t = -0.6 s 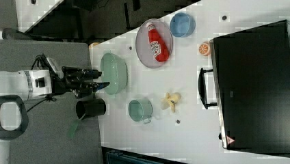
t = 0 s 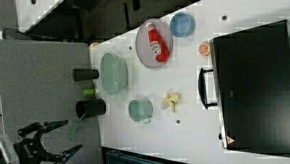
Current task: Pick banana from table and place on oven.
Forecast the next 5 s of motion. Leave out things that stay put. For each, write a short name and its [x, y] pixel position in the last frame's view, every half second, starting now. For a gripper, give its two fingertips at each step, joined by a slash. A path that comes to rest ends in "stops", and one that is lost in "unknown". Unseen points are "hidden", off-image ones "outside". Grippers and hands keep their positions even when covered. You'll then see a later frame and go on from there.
plush peeled banana: [171, 101] [171, 101] [171, 101] [171, 101] [171, 101] [170, 99] [162, 97] [130, 94] [141, 92] [176, 91] [204, 91]
black two-finger gripper: [68, 121]/[82, 145] [106, 108]/[117, 128] [134, 99]/[144, 116] [148, 97]/[157, 112] [161, 95]/[171, 108] [164, 97]/[170, 105] [157, 97]/[161, 102] [124, 94]/[129, 100] [133, 92]/[139, 99] [166, 90]/[173, 99] [190, 90]/[199, 100]

